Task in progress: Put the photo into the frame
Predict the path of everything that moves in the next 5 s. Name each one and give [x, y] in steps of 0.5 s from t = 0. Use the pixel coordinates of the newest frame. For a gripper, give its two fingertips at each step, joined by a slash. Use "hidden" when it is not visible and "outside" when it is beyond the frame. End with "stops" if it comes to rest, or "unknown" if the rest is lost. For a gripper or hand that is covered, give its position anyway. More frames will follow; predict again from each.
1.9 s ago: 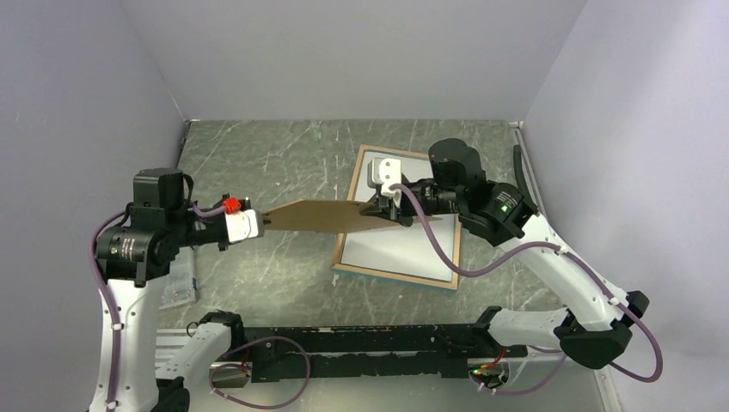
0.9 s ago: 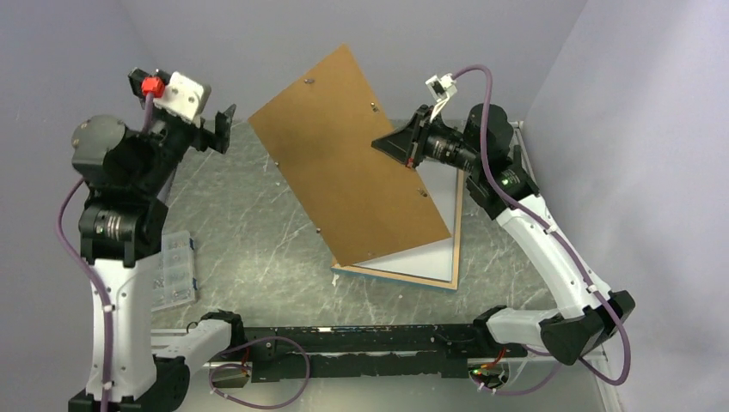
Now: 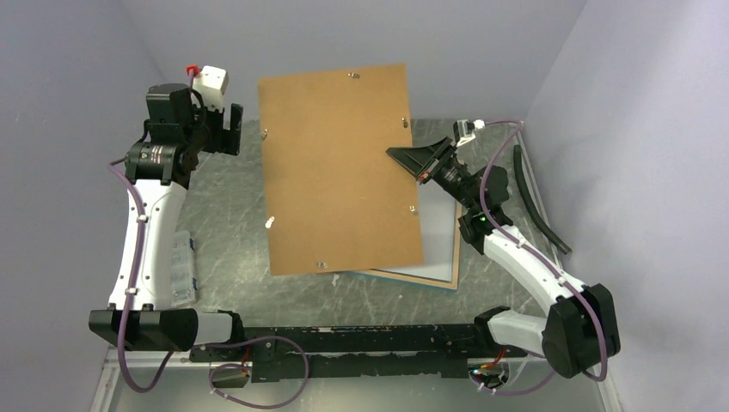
brown backing board: [339, 171] [339, 172] [336, 177] [332, 183] [329, 184] [328, 185] [330, 182] [333, 178] [336, 174] [371, 173] [402, 190]
robot's left gripper: [201, 126]/[237, 134] [204, 121]/[240, 127] [212, 118]/[245, 124] [222, 120]/[253, 126] [212, 119]/[245, 126] [220, 128]/[251, 135] [231, 138]/[261, 146] [236, 165]/[264, 174] [238, 185]/[264, 194] [252, 200]/[282, 211] [273, 189]/[299, 200]
robot's right gripper: [388, 148]/[388, 149] [387, 147]/[387, 147] [384, 151]/[384, 152] [375, 158]/[375, 159] [376, 157]/[375, 158] [373, 159]/[373, 159] [374, 158]/[374, 158] [378, 154]/[378, 155] [381, 151]/[381, 152] [405, 151]/[405, 152] [453, 173]/[453, 173]

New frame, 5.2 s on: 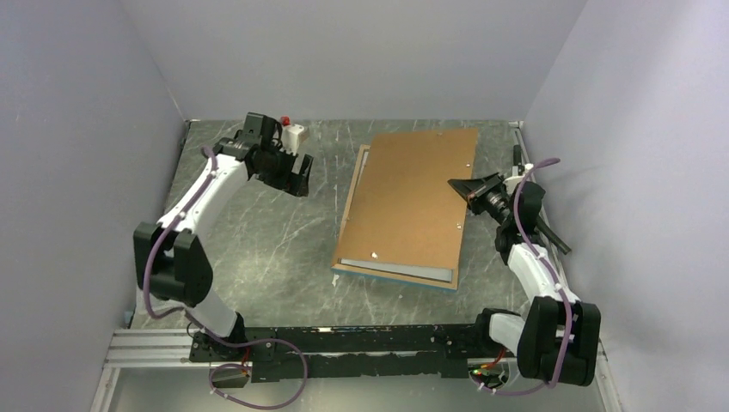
brown backing board: [410, 199] [410, 207] [409, 206] [407, 205] [407, 205] [407, 205] [406, 206] [405, 206] [404, 206] [402, 210] [399, 213]
robot's left gripper: [283, 183]/[308, 193] [291, 179]/[314, 188] [292, 179]/[315, 188] [295, 182]/[317, 190] [300, 185]/[320, 193] [312, 193]/[330, 200] [329, 203]/[337, 206] [338, 209]/[341, 210] [340, 209]/[340, 210] [339, 214]/[339, 214] [339, 217]/[339, 217]
robot's right gripper: [450, 181]/[450, 181] [446, 186]/[446, 187] [445, 185]/[445, 185] [443, 184]/[443, 185] [442, 185]/[442, 186] [442, 186]/[442, 187] [441, 189]/[441, 190] [441, 189]/[441, 190] [438, 190]/[439, 191] [436, 195]/[439, 199] [430, 201]/[444, 214]

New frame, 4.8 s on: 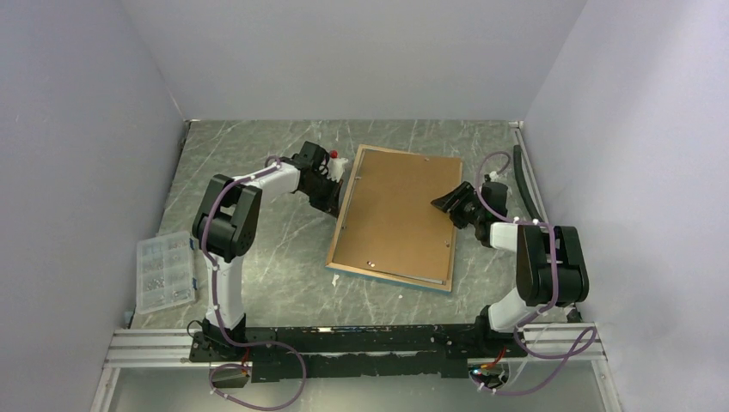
robot's right gripper: [433, 201]/[441, 211] [424, 200]/[443, 211] [417, 198]/[445, 208] [425, 208]/[454, 215] [427, 198]/[454, 208] [422, 203]/[447, 213] [415, 192]/[441, 202] [373, 202]/[387, 206] [350, 210]/[358, 213] [339, 228]/[349, 232] [334, 227]/[344, 231]

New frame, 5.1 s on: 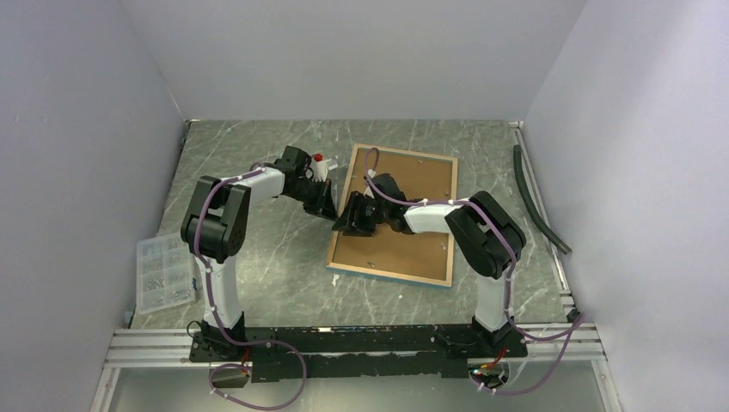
robot's left gripper: [338, 220]/[338, 220] [338, 220]/[338, 220] [338, 220]/[338, 220] [323, 218]/[323, 218] [330, 228]/[330, 228] [333, 230]/[333, 230] [333, 230]/[333, 230] [333, 230]/[333, 230] [330, 231]/[330, 231] [326, 236]/[326, 236] [331, 242]/[331, 242]
robot's right gripper: [334, 228]/[343, 232] [334, 224]/[343, 228] [333, 222]/[342, 226] [390, 162]/[407, 176] [366, 182]/[383, 193] [348, 168]/[362, 180] [341, 167]/[354, 179] [341, 167]/[353, 179] [355, 159]/[372, 175] [449, 158]/[470, 178] [439, 165]/[456, 185]

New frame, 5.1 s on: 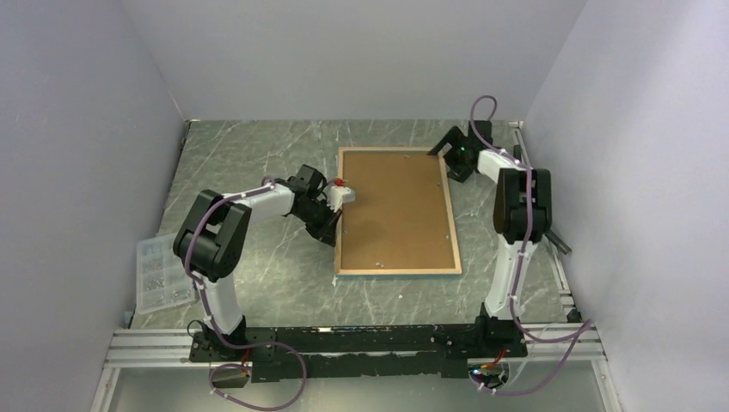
brown backing board: [396, 211] [384, 219] [383, 220] [383, 220] [382, 218] [379, 217] [377, 219] [378, 218] [382, 218] stops
wooden picture frame: [396, 212] [384, 220] [383, 221] [383, 221] [382, 219] [379, 218] [377, 220] [378, 220] [382, 219] stops
robot's left gripper: [335, 245]/[335, 245] [352, 266]/[352, 267] [308, 169]/[315, 172] [301, 178]/[309, 178] [302, 197]/[304, 197] [307, 244]/[308, 244] [297, 222]/[303, 222] [303, 225]/[305, 225] [310, 225]/[311, 225] stops
robot's right gripper: [427, 155]/[445, 174] [371, 148]/[391, 162] [432, 165]/[454, 184] [444, 229]/[464, 253] [438, 207]/[455, 230] [432, 171]/[448, 193] [413, 155]/[434, 174] [333, 192]/[352, 203] [317, 196]/[333, 205] [310, 197]/[326, 206] [307, 197]/[324, 206]

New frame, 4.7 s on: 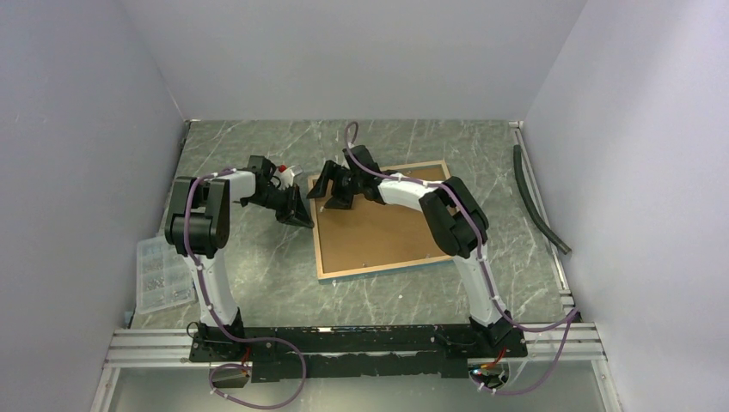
brown backing board: [387, 217] [387, 217] [387, 217] [387, 217] [387, 217] [387, 217] [387, 217] [387, 217] [384, 213] [374, 216] [369, 219]
wooden picture frame: [387, 219] [387, 219] [387, 219] [387, 219] [387, 219] [387, 219] [387, 219] [387, 219] [384, 214] [374, 216] [369, 219]
robot's left gripper: [313, 226]/[314, 225] [313, 226]/[313, 225] [313, 225]/[313, 225] [313, 225]/[313, 225] [313, 226]/[313, 226] [311, 228]/[311, 228] [300, 221]/[302, 221] [305, 242]/[307, 242] [314, 250]/[315, 251] [330, 273]/[332, 277] [287, 182]/[293, 184]
robot's right gripper: [308, 197]/[325, 206] [305, 198]/[321, 206] [302, 200]/[318, 209] [302, 201]/[317, 209] [301, 201]/[316, 209] [300, 199]/[318, 207] [390, 139]/[411, 156] [457, 163]/[475, 185] [429, 159]/[446, 180] [387, 142]/[407, 157] [418, 157]/[439, 176]

